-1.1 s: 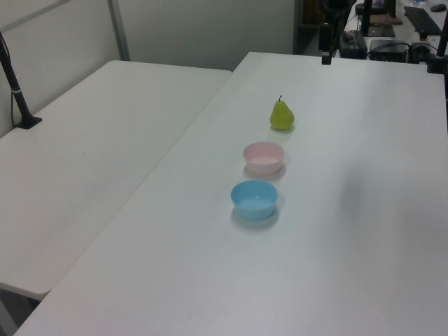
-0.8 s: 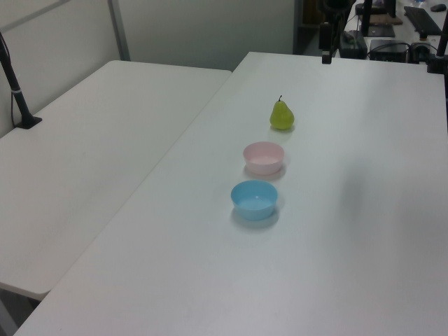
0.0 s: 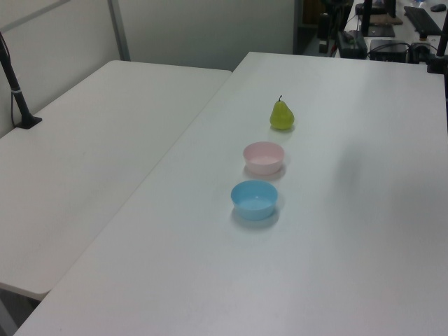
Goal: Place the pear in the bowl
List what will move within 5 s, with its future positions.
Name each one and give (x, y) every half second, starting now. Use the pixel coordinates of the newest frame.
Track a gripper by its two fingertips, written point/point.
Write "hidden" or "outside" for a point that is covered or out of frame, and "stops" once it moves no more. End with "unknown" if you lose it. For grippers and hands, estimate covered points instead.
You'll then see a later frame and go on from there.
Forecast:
green pear: (282, 116) (282, 116) (282, 116) (282, 116) (282, 117) (281, 111) (281, 105) (277, 115) (270, 134) (267, 149) (267, 152)
gripper: (332, 40)/(323, 53) (312, 59)/(301, 71) (299, 81)/(288, 94) (291, 99)/(280, 112) (285, 112)/(276, 125) (283, 112)/(276, 122) (287, 99)/(280, 109) (278, 115)/(271, 125) (270, 132)/(262, 142) (268, 147)/(260, 159) (268, 144)/(259, 159)

